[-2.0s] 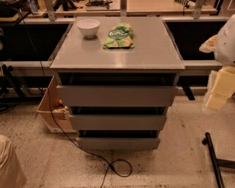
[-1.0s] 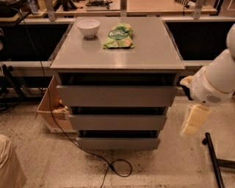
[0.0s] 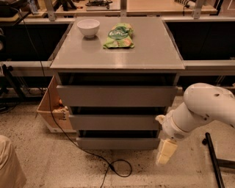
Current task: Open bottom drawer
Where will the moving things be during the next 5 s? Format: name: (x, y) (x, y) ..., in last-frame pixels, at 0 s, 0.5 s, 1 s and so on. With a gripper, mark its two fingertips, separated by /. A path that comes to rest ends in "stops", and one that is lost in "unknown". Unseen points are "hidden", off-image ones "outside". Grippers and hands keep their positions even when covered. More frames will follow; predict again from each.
robot gripper with yellow fingers: (156, 118)/(159, 164) (152, 123)/(154, 166) (147, 128)/(149, 168) (143, 133)/(145, 171) (140, 139)/(143, 176) (138, 144)/(141, 179) (136, 145)/(139, 180) (135, 143)/(136, 177) (135, 141)/(134, 172) (134, 137)/(132, 166) (133, 134)/(130, 162)

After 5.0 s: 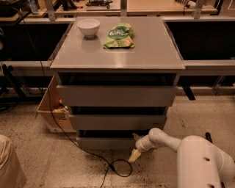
grey drawer: (118, 140) (118, 140) (118, 143) (118, 146) (118, 147) (118, 147) (118, 149) (118, 153) (118, 156) (118, 159) (119, 160)
robot gripper with yellow fingers: (133, 134)/(130, 162) (131, 135)/(128, 159) (130, 141)/(127, 158) (129, 149)/(128, 159) (129, 151)/(127, 158) (128, 150)/(127, 157) (127, 154)/(125, 163) (123, 163)/(121, 178) (120, 168)/(119, 182) (118, 175)/(119, 182) (118, 178)/(119, 185)

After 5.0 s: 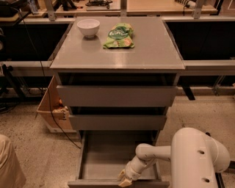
robot gripper with yellow fingers: (118, 178)/(119, 185) (120, 186)/(121, 187) (122, 187)/(123, 187) (127, 185)/(128, 186) (137, 178)/(137, 181) (146, 167)/(146, 169) (149, 160)/(149, 163) (146, 159)/(147, 161) (144, 160)/(145, 162) (140, 163)/(141, 165) (138, 168)/(139, 171)

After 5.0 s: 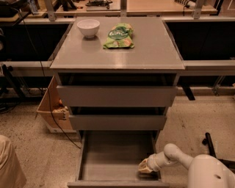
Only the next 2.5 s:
robot gripper with yellow fingers: (138, 168)/(139, 171) (140, 175)/(140, 178) (141, 178)/(142, 181) (142, 179)/(143, 182) (142, 178)/(143, 181) (142, 164)/(143, 166)

